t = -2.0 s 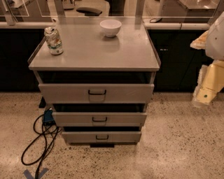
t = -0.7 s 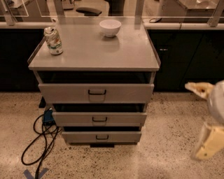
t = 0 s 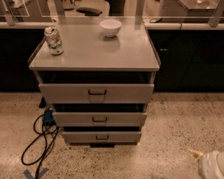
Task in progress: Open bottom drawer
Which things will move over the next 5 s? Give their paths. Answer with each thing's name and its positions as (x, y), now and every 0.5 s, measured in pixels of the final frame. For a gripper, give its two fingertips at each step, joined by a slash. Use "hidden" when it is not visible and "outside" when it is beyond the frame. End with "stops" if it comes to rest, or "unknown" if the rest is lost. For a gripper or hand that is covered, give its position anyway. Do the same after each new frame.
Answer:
robot gripper with yellow fingers: (188, 150)/(194, 178) (184, 157)/(189, 178) (170, 165)/(176, 178) (151, 175)/(160, 178) (141, 177)/(151, 178) (135, 176)/(146, 178) (135, 171)/(140, 178) (141, 154)/(141, 178) (146, 149)/(143, 178) (145, 147)/(143, 178) (139, 137)/(138, 178)

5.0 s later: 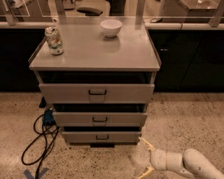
robot gripper with yellow fingers: (139, 137)/(138, 178) (134, 133)/(134, 174) (135, 132)/(135, 172) (126, 137)/(127, 175) (118, 142)/(119, 177) (115, 146)/(117, 178) (115, 150)/(120, 178) (116, 150)/(119, 178) (116, 148)/(118, 178) (117, 142)/(119, 175) (117, 141)/(118, 174)

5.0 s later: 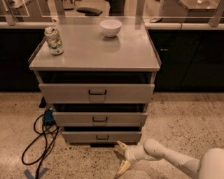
robot gripper with yellow fingers: (117, 141)/(118, 174) (121, 136)/(120, 167) (132, 125)/(125, 153) (133, 124)/(126, 152) (131, 125)/(124, 152) (131, 126)/(124, 153) (131, 126)/(124, 153) (132, 126)/(123, 152) (132, 127)/(122, 150) (131, 127)/(121, 149) (129, 128)/(121, 146)

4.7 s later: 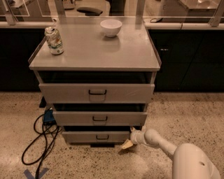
grey drawer with black handle: (101, 136) (101, 136) (101, 137) (101, 137) (101, 138) (101, 139) (101, 141) (101, 142) stops
robot gripper with yellow fingers: (131, 127)/(121, 148) (128, 129)/(121, 145) (125, 130)/(120, 142) (122, 132)/(120, 140) (122, 134)/(120, 142) (122, 136)/(120, 144) (123, 138)/(120, 146) (122, 140)/(120, 148) (123, 142)/(121, 150) (123, 143)/(121, 151) (124, 144)/(122, 151)

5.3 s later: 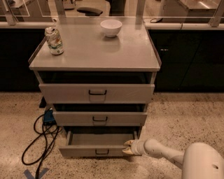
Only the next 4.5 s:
grey drawer with black handle: (101, 143) (101, 144) (101, 145) (101, 146) stops
robot gripper with yellow fingers: (124, 144)/(123, 151) (124, 145)/(123, 152) (125, 147)/(124, 154) (126, 149)/(125, 156) (128, 150)/(126, 156) (129, 150)/(128, 157) (129, 152)/(128, 158) (130, 151)/(129, 157) (133, 146)/(129, 164) (137, 142)/(129, 170)

